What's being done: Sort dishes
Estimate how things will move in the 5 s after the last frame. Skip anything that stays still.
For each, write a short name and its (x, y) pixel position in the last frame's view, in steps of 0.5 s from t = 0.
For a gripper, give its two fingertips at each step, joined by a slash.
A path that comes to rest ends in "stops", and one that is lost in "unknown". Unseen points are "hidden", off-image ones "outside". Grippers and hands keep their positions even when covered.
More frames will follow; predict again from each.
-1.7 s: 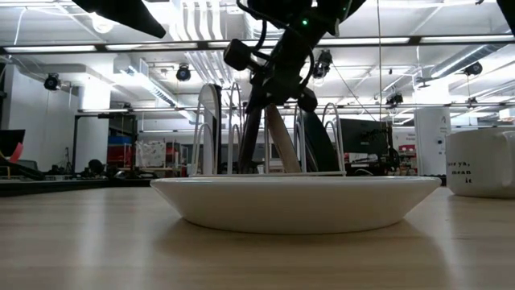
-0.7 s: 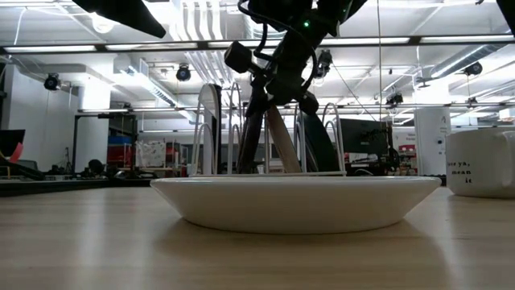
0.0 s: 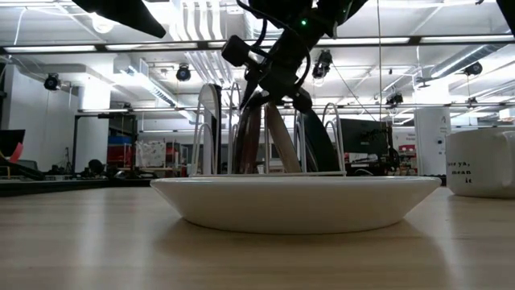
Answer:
robot's left gripper: (157, 28)/(165, 33) (157, 28)/(165, 33) (157, 28)/(165, 33) (157, 28)/(165, 32) (179, 11)/(187, 12) outside (191, 70)/(183, 49) (192, 136)/(190, 128) (190, 162)/(190, 161) (190, 174)/(192, 176) (191, 173)/(193, 176)
robot's right gripper: (245, 112)/(241, 109) (238, 103)/(233, 99) (242, 91)/(238, 88) (266, 62)/(264, 60) (307, 23)/(307, 23) (359, 77)/(359, 78) (371, 106)/(371, 108) (370, 141)/(370, 143) (360, 163)/(362, 173) (353, 189)/(357, 200) (341, 193)/(345, 203)

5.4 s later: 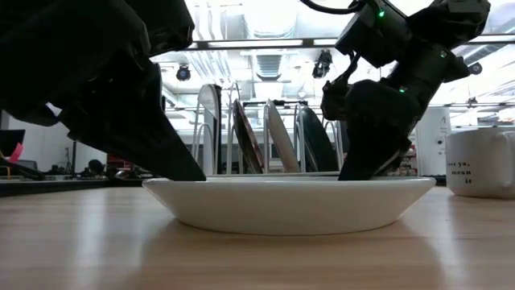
white plate: (289, 205) (288, 176) (288, 148) (287, 120) (279, 107) (274, 102) (267, 101) (270, 104) (267, 92) (256, 68) (240, 37)
robot's left gripper: (194, 170)/(199, 172) (203, 136)/(209, 131) (206, 55)/(218, 39) (205, 39)/(219, 22) (204, 37)/(218, 21) (211, 46)/(227, 30) (224, 58)/(242, 43) (229, 55)/(234, 52) (232, 43)/(236, 40) (228, 24)/(232, 21) (221, 3)/(225, 1)
robot's right gripper: (338, 198)/(340, 200) (329, 191)/(329, 192) (315, 139)/(315, 139) (306, 62)/(306, 62) (304, 30)/(304, 29) (302, 28)/(302, 28) (299, 33)/(299, 33) (299, 33)/(299, 33) (300, 29)/(300, 28) (302, 22)/(304, 22) (326, 6)/(327, 15)

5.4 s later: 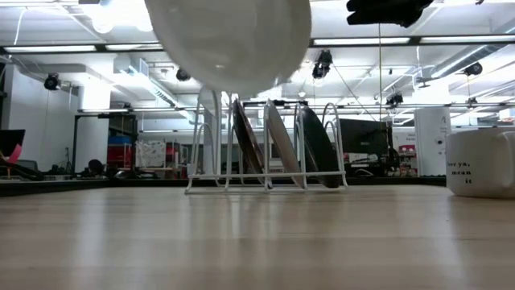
white plate: (228, 11) (226, 2) (213, 3) (212, 8) (213, 16) (213, 23) (212, 30) (213, 35) (214, 40) (216, 43) (218, 46)
robot's left gripper: outside outside outside outside outside outside (197, 3)/(200, 3) (196, 8)/(200, 8) (196, 16)/(200, 16) stops
robot's right gripper: (348, 7)/(348, 20) (347, 16)/(347, 28) (346, 25)/(346, 36) (346, 31)/(346, 41) (346, 31)/(346, 41) (346, 32)/(347, 43) stops

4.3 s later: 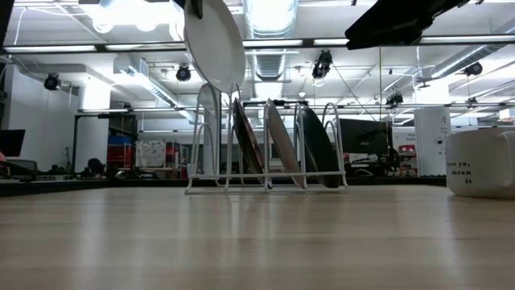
white plate: (215, 42) (217, 45) (219, 48) (221, 51) (220, 63) (219, 69) (219, 70) (220, 73) (220, 76) (219, 78) (216, 81)
robot's left gripper: (196, 18)/(200, 18) (196, 19)/(200, 19) (202, 22)/(206, 23) (203, 23)/(207, 24) (202, 38)/(206, 39) (202, 42)/(206, 43) (203, 42)/(207, 43) (204, 46)/(208, 47) (204, 48)/(208, 48) (203, 50)/(207, 50) (201, 53)/(205, 53)
robot's right gripper: (347, 36)/(348, 46) (347, 36)/(348, 46) (347, 35)/(348, 46) (347, 36)/(348, 46) (347, 35)/(348, 46) (351, 41)/(350, 54) (350, 97)/(351, 98) (340, 103)/(340, 103) (339, 108)/(339, 108) (335, 93)/(335, 93) (331, 119)/(331, 119)

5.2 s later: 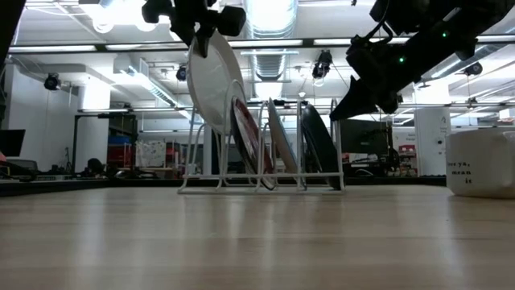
white plate: (215, 82) (216, 94) (216, 103) (217, 107) (215, 111) (213, 119) (214, 121) (215, 125) (216, 126) stops
robot's left gripper: (201, 54)/(205, 55) (202, 60)/(206, 61) (204, 72)/(208, 73) (204, 76)/(208, 77) (204, 80)/(208, 81) (202, 87)/(206, 88) (202, 88)/(207, 89) (205, 96)/(209, 97) (206, 98)/(211, 99) stops

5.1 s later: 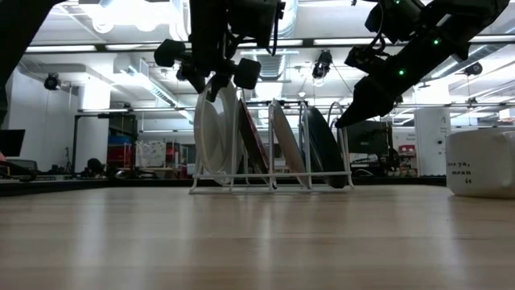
robot's left gripper: (206, 98)/(213, 100) (206, 96)/(215, 98) (202, 92)/(218, 96) (199, 88)/(216, 93) (199, 87)/(216, 92) (214, 61)/(230, 64) outside/(241, 2) outside outside outside outside
robot's right gripper: (336, 127)/(336, 127) (336, 127)/(336, 127) (336, 127)/(336, 127) (336, 127)/(336, 127) (336, 127)/(336, 127) (336, 127)/(336, 127) (345, 122)/(345, 122) (361, 89)/(361, 89) (351, 26)/(351, 26) (354, 20)/(354, 20) (356, 12)/(356, 12)

